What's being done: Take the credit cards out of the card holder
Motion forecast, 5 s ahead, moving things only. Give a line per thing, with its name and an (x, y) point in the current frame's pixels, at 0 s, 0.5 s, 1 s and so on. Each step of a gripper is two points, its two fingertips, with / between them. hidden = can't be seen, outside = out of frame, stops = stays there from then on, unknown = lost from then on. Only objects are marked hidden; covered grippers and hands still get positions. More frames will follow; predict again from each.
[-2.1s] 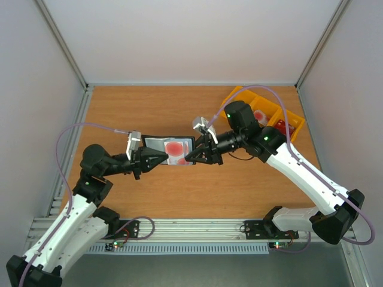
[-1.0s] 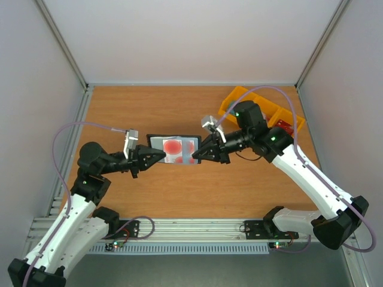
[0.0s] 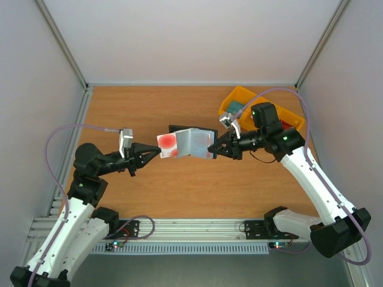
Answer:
black card holder: (193, 142) (196, 162) (200, 178) (205, 180) stops
white card with red circles: (168, 145) (167, 145) (166, 145) (167, 146) (169, 152) (169, 167) (169, 180) (170, 178) (173, 175) (240, 131) (260, 117)
robot's left gripper: (159, 147)/(159, 147) (158, 146)/(158, 146) (158, 147)/(158, 147) (159, 147)/(159, 147) (162, 152)/(162, 152) (163, 170)/(163, 170) (162, 180)/(162, 180) (162, 178)/(162, 178) (163, 175)/(163, 178) (151, 149)/(164, 166) (138, 149)/(155, 158)
robot's right gripper: (209, 150)/(209, 148) (208, 159)/(209, 159) (208, 179)/(209, 179) (219, 178)/(226, 177) (200, 159)/(204, 146) (190, 168)/(188, 148) (179, 180)/(175, 164) (175, 178)/(173, 172) (175, 173)/(175, 173) (248, 121)/(248, 121) (272, 108)/(272, 108)

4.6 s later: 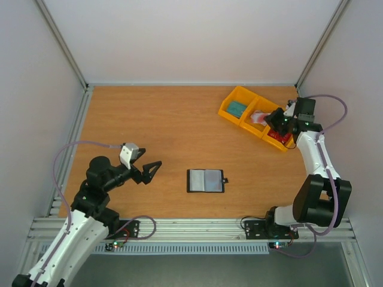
robot's left gripper: (145, 149)/(160, 162) (138, 149)/(155, 158) (137, 148)/(154, 157) (137, 148)/(154, 157) (137, 147)/(154, 157) (137, 147)/(154, 157) (137, 149)/(154, 158) (144, 152)/(159, 159) (165, 179)/(180, 175) (181, 174)/(193, 171) (186, 180)/(194, 179)
robot's right gripper: (263, 118)/(263, 118) (271, 107)/(271, 107) (267, 107)/(267, 107) (262, 110)/(262, 110) (261, 110)/(267, 114) (265, 97)/(275, 100) (216, 144)/(234, 135) (211, 185)/(228, 178) (210, 186)/(225, 181) (203, 184)/(215, 180) (202, 183)/(213, 180)

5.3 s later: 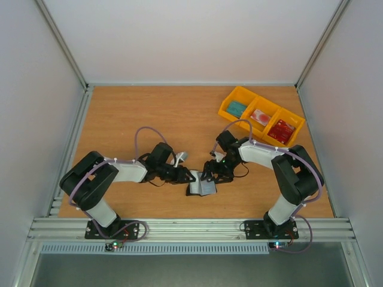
black card holder: (200, 182) (200, 175) (202, 166) (201, 154) (201, 147) (201, 146) (200, 146) (199, 146) (196, 147) (197, 150) (200, 155)
robot's left gripper: (191, 180)/(195, 180) (196, 173)/(197, 173) (193, 169)/(193, 170) (185, 150)/(185, 151) (185, 145)/(185, 146) (185, 147)/(185, 148) (185, 148)/(185, 149) (185, 149)/(185, 151) (185, 150)/(185, 152) (186, 151)/(186, 152) (185, 155)/(184, 157)
robot's right gripper: (202, 183)/(213, 180) (207, 176)/(219, 174) (215, 158)/(225, 142) (220, 157)/(224, 130) (218, 156)/(221, 140) (221, 153)/(224, 134) (220, 145)/(222, 133) (217, 142)/(219, 129) (210, 148)/(212, 133) (204, 154)/(205, 131) (216, 162)/(218, 131)

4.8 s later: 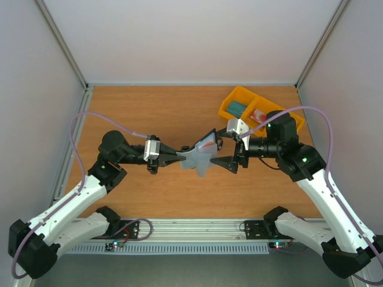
black card holder: (199, 152) (202, 159) (201, 159) (201, 153) (214, 138) (224, 128) (207, 135) (191, 143) (189, 144) (186, 141) (183, 138)
white card with red circles: (208, 149) hidden (209, 160) (209, 155) (210, 149) hidden hidden (200, 147) (199, 148) (197, 145) (195, 141)
robot's left gripper: (185, 154)/(185, 155) (183, 156)/(183, 158) (184, 157)/(184, 158) (185, 153)/(185, 154) (179, 127)/(187, 146) (185, 143)/(187, 153) (189, 149)/(190, 156) (190, 151)/(190, 156) (189, 152)/(190, 155) (188, 148)/(189, 152) (184, 140)/(186, 143)
robot's right gripper: (212, 162)/(214, 132) (221, 163)/(221, 132) (218, 163)/(219, 133) (210, 156)/(210, 138) (212, 138)/(212, 136) (226, 129)/(227, 127) (201, 142)/(202, 140) (198, 147)/(198, 144) (197, 149)/(197, 146) (195, 146)/(195, 143) (191, 140)/(191, 137)

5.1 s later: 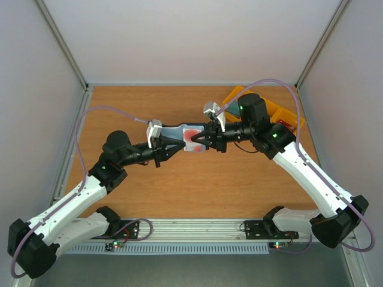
black card holder: (183, 137) (184, 137) (186, 137) (188, 136) (194, 133) (202, 135) (204, 149) (206, 163) (208, 174) stops
white card with red circles: (194, 140) (193, 140) (193, 140) (192, 140) (188, 137) (183, 135) (183, 139) (183, 142) (184, 148) (186, 161) (188, 175)
robot's left gripper: (184, 142)/(184, 142) (184, 143)/(184, 143) (182, 141)/(182, 141) (182, 143)/(182, 143) (180, 142)/(180, 142) (173, 138)/(173, 138) (173, 146)/(173, 146) (173, 145)/(173, 145) (176, 152)/(176, 152) (178, 172)/(178, 172) (178, 175)/(178, 175)
robot's right gripper: (191, 140)/(191, 138) (193, 152)/(191, 142) (201, 149)/(201, 146) (203, 151)/(203, 149) (206, 148)/(205, 146) (213, 148)/(214, 147) (213, 171)/(213, 171) (215, 177)/(218, 178) (229, 149)/(239, 143) (194, 178)/(191, 154) (190, 172)/(190, 172)

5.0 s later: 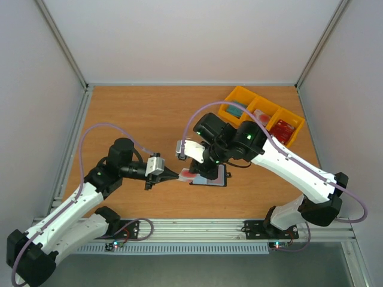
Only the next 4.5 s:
white card with red circles: (188, 175) (223, 136) (261, 114) stops
robot's left gripper: (178, 175)/(178, 175) (171, 148)/(180, 171) (153, 146)/(168, 159) (153, 144)/(168, 157) (153, 144)/(168, 157) (153, 144)/(168, 157) (153, 144)/(168, 157) (154, 145)/(169, 157) stops
robot's right gripper: (190, 172)/(190, 172) (245, 123)/(245, 123) (270, 106)/(270, 106) (268, 107)/(268, 107) (267, 109)/(267, 109) (263, 108)/(269, 111) (265, 96)/(276, 99) (223, 136)/(234, 130) (221, 178)/(233, 173) (224, 176)/(225, 176)

